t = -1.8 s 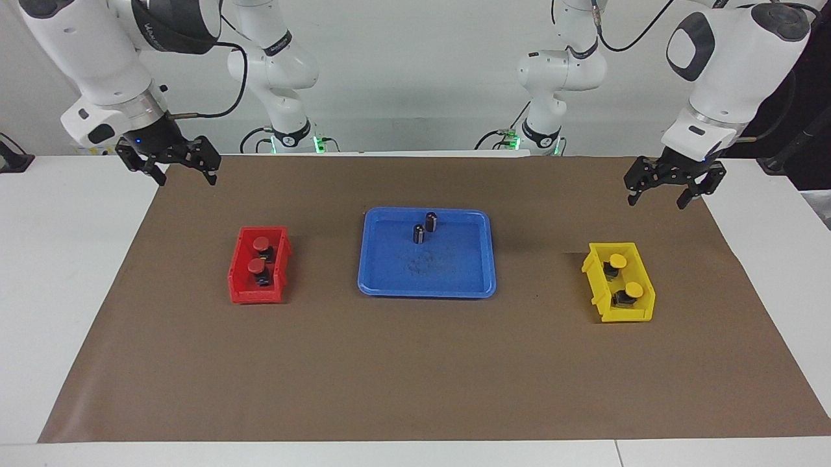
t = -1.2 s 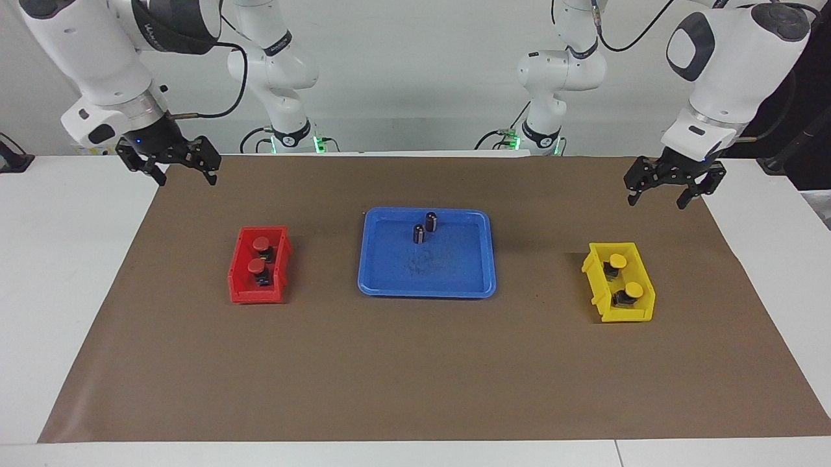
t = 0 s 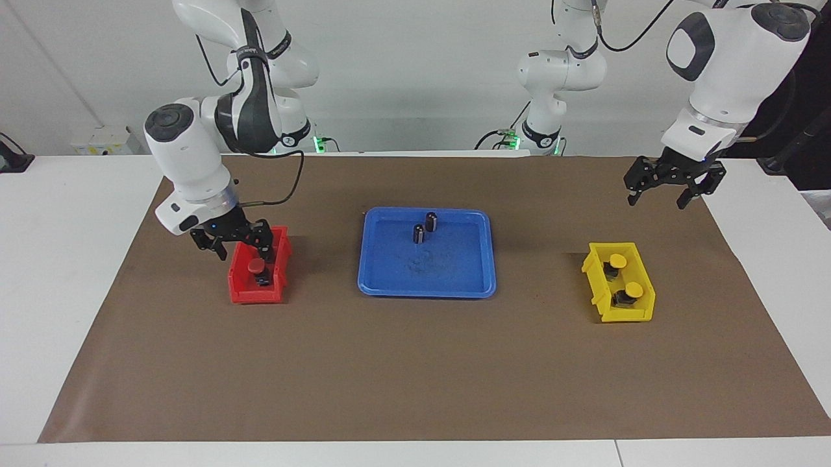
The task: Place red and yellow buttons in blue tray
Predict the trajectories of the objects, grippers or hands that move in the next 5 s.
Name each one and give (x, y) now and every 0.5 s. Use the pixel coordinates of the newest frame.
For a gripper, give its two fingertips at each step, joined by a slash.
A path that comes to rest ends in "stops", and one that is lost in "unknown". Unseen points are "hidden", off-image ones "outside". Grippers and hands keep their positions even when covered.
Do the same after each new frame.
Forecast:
red push button: (258, 271) (258, 271) (258, 271) (272, 260) (286, 249) (377, 247) (416, 254) stops
yellow push button: (628, 294) (628, 294) (628, 294) (628, 294) (628, 294) (628, 294) (628, 294) (628, 294) (628, 289) (610, 271) (497, 256)
robot's left gripper: (634, 203)/(680, 205) (634, 203)/(680, 206) (631, 204)/(678, 207) (632, 208)/(677, 211) (626, 275)/(664, 277) (626, 297)/(657, 298) (621, 293)/(652, 293) (615, 289)/(645, 290) (625, 294)/(641, 293) (613, 264)/(631, 264) (458, 246)/(474, 245)
robot's right gripper: (226, 258)/(263, 257) (238, 267)/(265, 266) (244, 271)/(266, 270) (248, 269)/(264, 268) (258, 244)/(278, 243) (380, 243)/(398, 242) (410, 253)/(426, 254) (404, 257)/(428, 258) (311, 245)/(348, 248) (226, 235)/(259, 234) (238, 245)/(265, 243)

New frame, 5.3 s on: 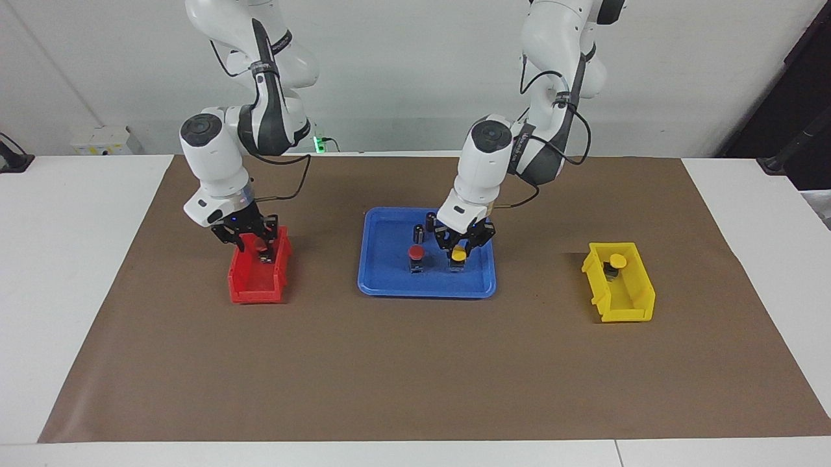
red push button: (264, 249) (263, 249) (257, 245) (277, 243) (353, 255) (381, 263) stops
yellow push button: (614, 266) (614, 266) (614, 266) (614, 266) (614, 266) (614, 266) (614, 266) (614, 266) (614, 266) (615, 266) (603, 251)
robot's left gripper: (449, 258)/(464, 256) (437, 260)/(455, 258) (436, 257)/(466, 254) (523, 232)/(564, 230) (621, 186)/(667, 191) (647, 190)/(692, 195) (625, 243)/(655, 245) (609, 261)/(636, 262) (606, 264)/(632, 264) (608, 265)/(631, 264) (620, 250)/(636, 250)
robot's right gripper: (244, 250)/(269, 248) (248, 249)/(272, 247) (253, 248)/(267, 247) (267, 240)/(284, 239) (368, 253)/(383, 253) (377, 260)/(392, 260) (338, 257)/(375, 260) (236, 216)/(281, 225) (156, 170)/(204, 178) (133, 172)/(180, 177) (136, 172)/(184, 177)

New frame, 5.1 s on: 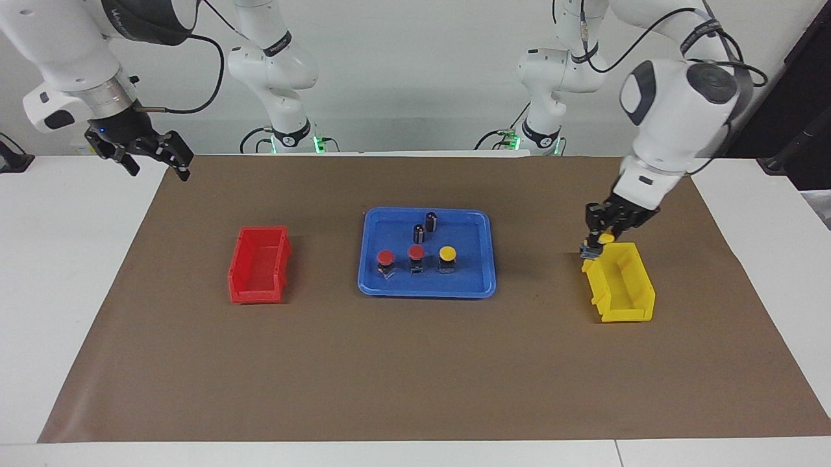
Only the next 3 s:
yellow push button: (599, 245) (483, 245) (482, 260) stops
robot's left gripper: (597, 241)/(614, 239) (476, 244)/(492, 242) (476, 259)/(490, 257) (469, 253)/(503, 249) (550, 208)/(590, 207) (614, 181)/(657, 183) (630, 179)/(676, 183)

